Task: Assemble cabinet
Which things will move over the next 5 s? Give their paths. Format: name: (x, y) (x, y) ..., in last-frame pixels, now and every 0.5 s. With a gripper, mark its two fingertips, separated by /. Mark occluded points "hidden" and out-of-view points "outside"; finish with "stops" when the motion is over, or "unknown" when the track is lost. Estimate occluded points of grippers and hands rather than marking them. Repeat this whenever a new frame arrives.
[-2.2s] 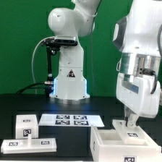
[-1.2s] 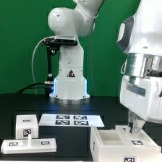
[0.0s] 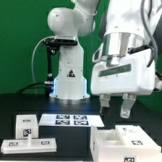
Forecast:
gripper: (105, 115)/(122, 116) (121, 104)/(145, 103) (118, 92)/(147, 91) (86, 88)/(116, 88) (70, 96)/(99, 97) (37, 105)/(66, 108) (28, 110)/(57, 112) (14, 125)/(43, 128) (16, 126)/(44, 125) (21, 129)/(48, 127) (15, 136)/(43, 132)

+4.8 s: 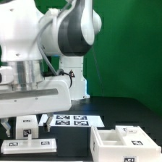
white cabinet door with handle: (29, 146) (29, 146) (29, 146) (33, 143) (42, 128) (52, 121) (63, 115) (73, 114) (79, 113) (92, 111) (97, 112)
gripper: (14, 134)/(42, 131) (14, 138)/(43, 135) (19, 142)/(36, 140) (30, 140)/(33, 139) (43, 121)/(46, 121) (44, 118)/(46, 118) (60, 109)/(62, 109) (68, 108)/(69, 108) (73, 108)/(74, 108) (87, 106)/(88, 106) (95, 106)/(95, 107)

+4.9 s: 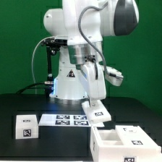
white cabinet door with handle: (96, 111) (99, 113) (102, 115) (102, 115) (101, 116) (101, 117) (102, 122) (105, 127) (108, 133) (109, 135) (109, 135)
gripper: (91, 106)/(92, 106) (97, 108)/(98, 109) (99, 110)/(100, 110) (98, 109)/(99, 110) (97, 110)/(98, 110) (97, 112)/(98, 112) (99, 118)/(100, 119) (100, 120)/(101, 121) (103, 126)/(104, 127) (106, 129)/(106, 130) (106, 130)/(107, 131)

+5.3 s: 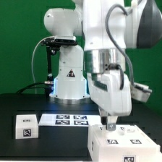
gripper: (106, 125)/(110, 128) (106, 113)/(115, 118) (105, 113)/(115, 119) (105, 113)/(123, 118) (105, 109)/(132, 109) (103, 110)/(131, 109) (100, 110)/(127, 109) (101, 114)/(127, 114) (92, 126)/(117, 127) (101, 136)/(127, 137) (104, 137)/(126, 138)

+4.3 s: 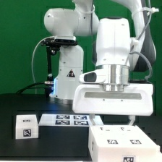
white cabinet door with handle: (131, 136) (130, 136) (130, 136) (128, 128) (131, 125) (130, 121) (132, 122) (134, 123) (134, 122) (130, 120) (135, 127)
white cabinet door with handle: (109, 136) (108, 135) (108, 135) (106, 127) (108, 124) (108, 120) (109, 121) (111, 122) (110, 122) (107, 120) (111, 127)
white cabinet body: (121, 145) (121, 145) (120, 145) (119, 139) (120, 135) (119, 129) (120, 129) (121, 129) (120, 127) (118, 124) (121, 130)
gripper: (98, 132)/(124, 133) (103, 137)/(129, 138) (109, 138)/(118, 138) (109, 127)/(117, 127) (114, 115)/(123, 115) (111, 101)/(120, 102) (111, 99)/(120, 99) (109, 98)/(118, 98) (108, 97)/(117, 97) (105, 92)/(114, 93) (116, 95)/(125, 96)

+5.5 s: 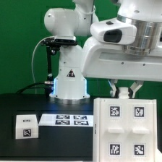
white cabinet door with handle: (139, 131) (140, 137) (139, 139) stops
white cabinet door with handle: (115, 130) (115, 137) (114, 138) stops
white cabinet body: (125, 132) (126, 135) stops
gripper: (117, 96)/(126, 96) (121, 100)/(130, 100) (115, 99)/(134, 100) (92, 78)/(122, 78) (87, 80)/(117, 80) (60, 88)/(88, 88) (33, 97)/(60, 98) (24, 103)/(51, 103) (11, 113)/(36, 112) (10, 121)/(34, 119) (12, 123)/(36, 121)

